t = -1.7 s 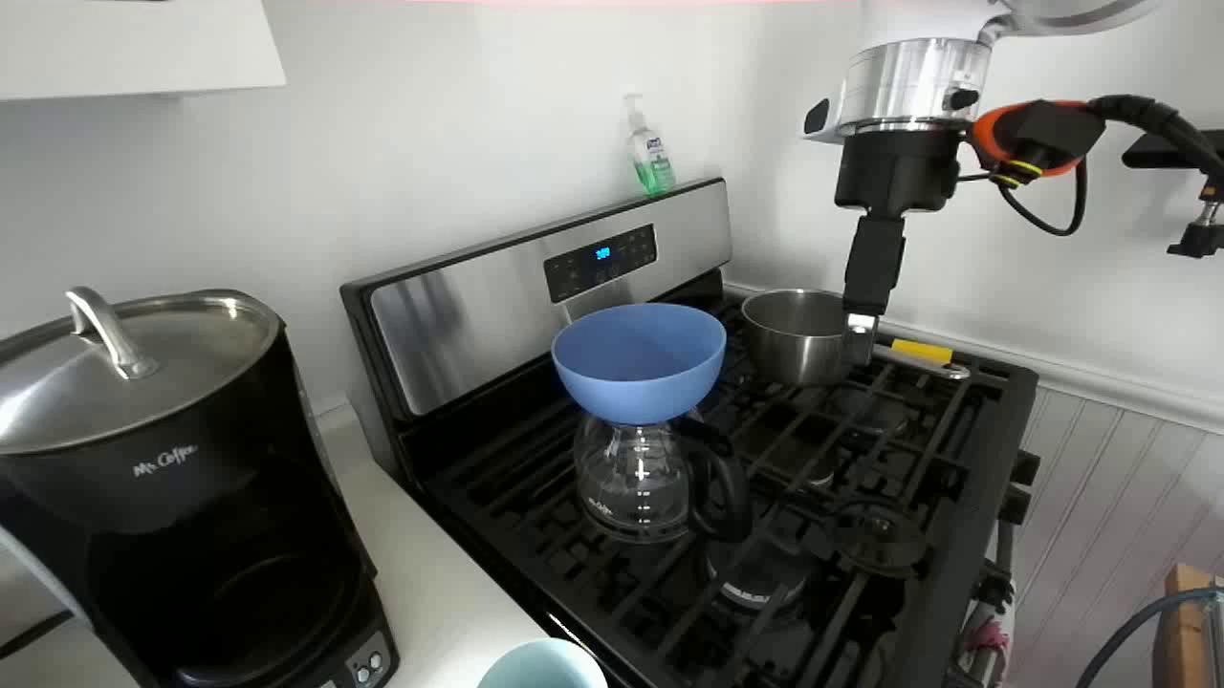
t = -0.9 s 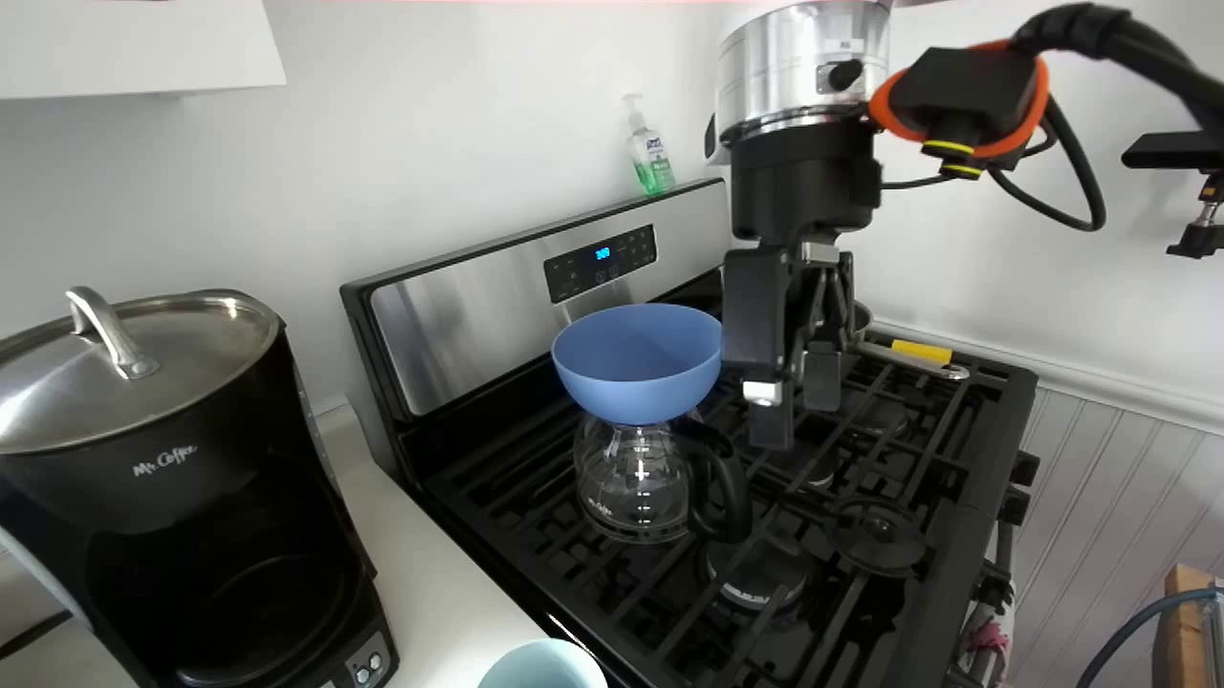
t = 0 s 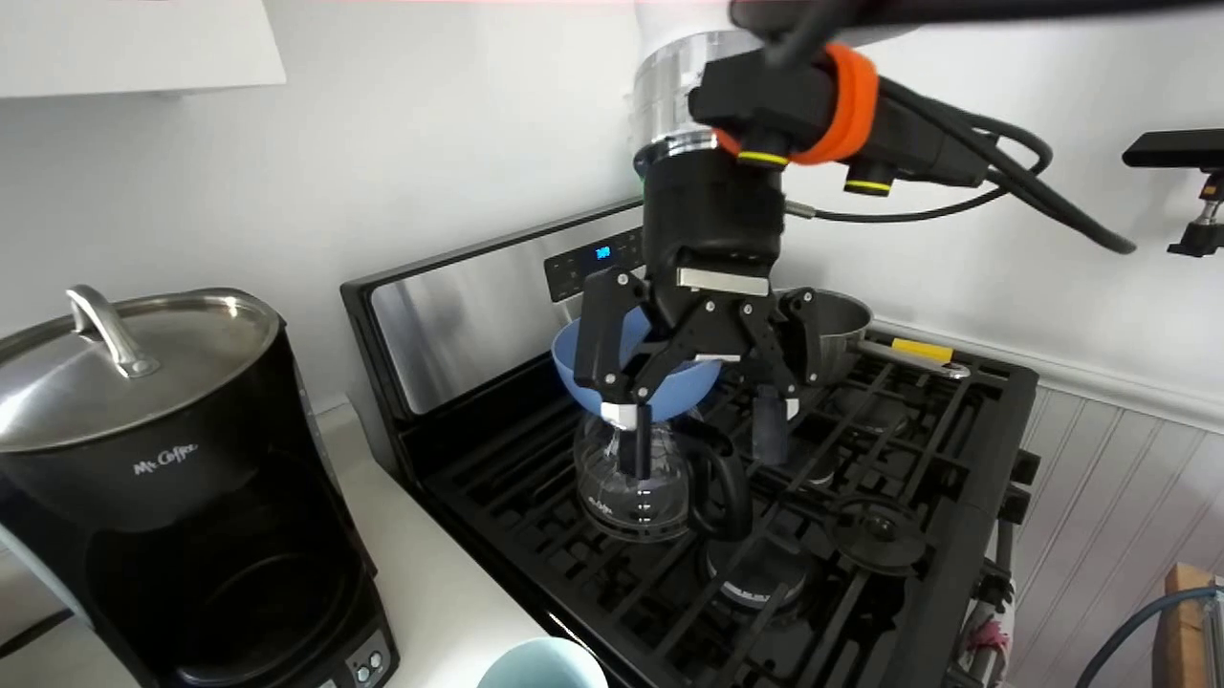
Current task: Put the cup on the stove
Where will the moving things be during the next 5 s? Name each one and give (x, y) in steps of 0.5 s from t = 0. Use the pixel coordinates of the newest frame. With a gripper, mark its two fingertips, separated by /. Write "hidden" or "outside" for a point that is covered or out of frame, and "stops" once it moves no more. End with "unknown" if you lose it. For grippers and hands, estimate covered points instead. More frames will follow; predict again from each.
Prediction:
light blue cup: (543, 675) (543, 675) (543, 675) (543, 675) (540, 675) (534, 675) (525, 635) (513, 534) (502, 434) (536, 347) (567, 323)
gripper: (767, 463)/(644, 480) (677, 529)/(545, 525) (651, 569)/(525, 556) (667, 643)/(534, 652) (652, 670)/outside outside outside (553, 605)/(545, 606) (546, 451)/(538, 449) (615, 344)/(607, 339) (625, 347)/(617, 342)

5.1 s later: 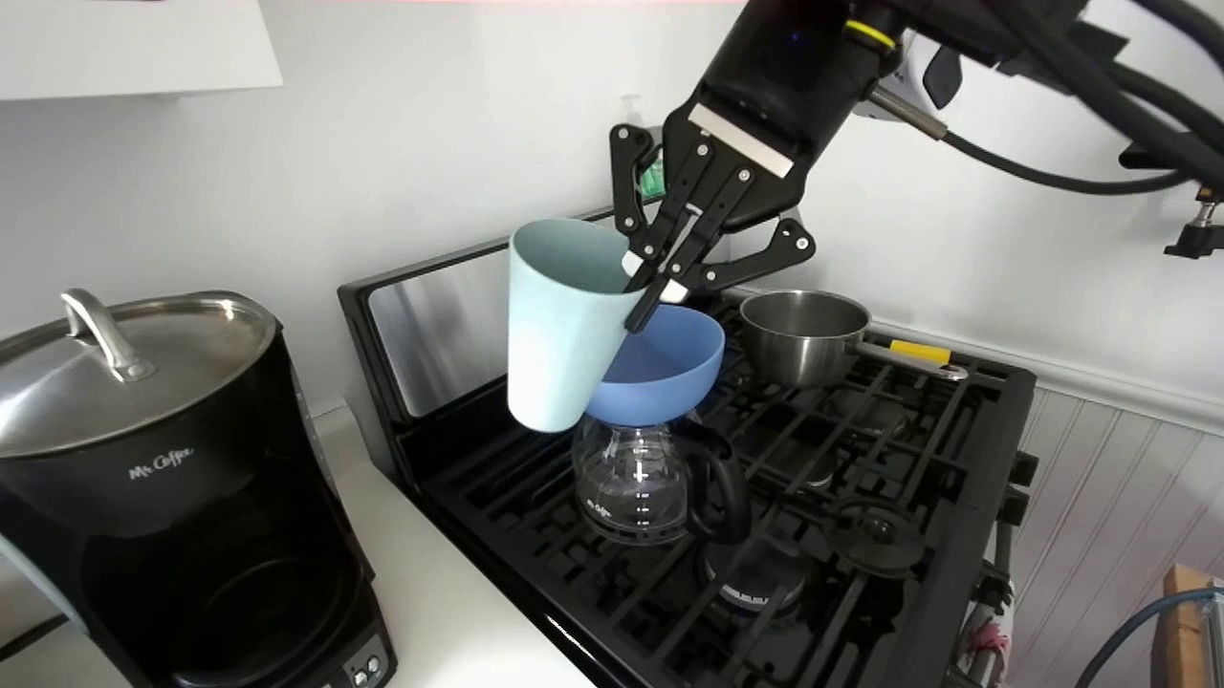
light blue cup: (570, 321) (708, 235) (811, 254) (831, 276) (843, 322) (822, 346) (788, 357) (780, 380) stops
gripper: (631, 326)/(624, 322) (755, 234)/(750, 230) (849, 260)/(845, 256) (859, 261)/(856, 257) (869, 322)/(866, 319) (841, 343)/(839, 341) (802, 350)/(800, 347) (795, 373)/(793, 371) (793, 372)/(790, 369) (784, 367)/(782, 365) (787, 375)/(775, 363)

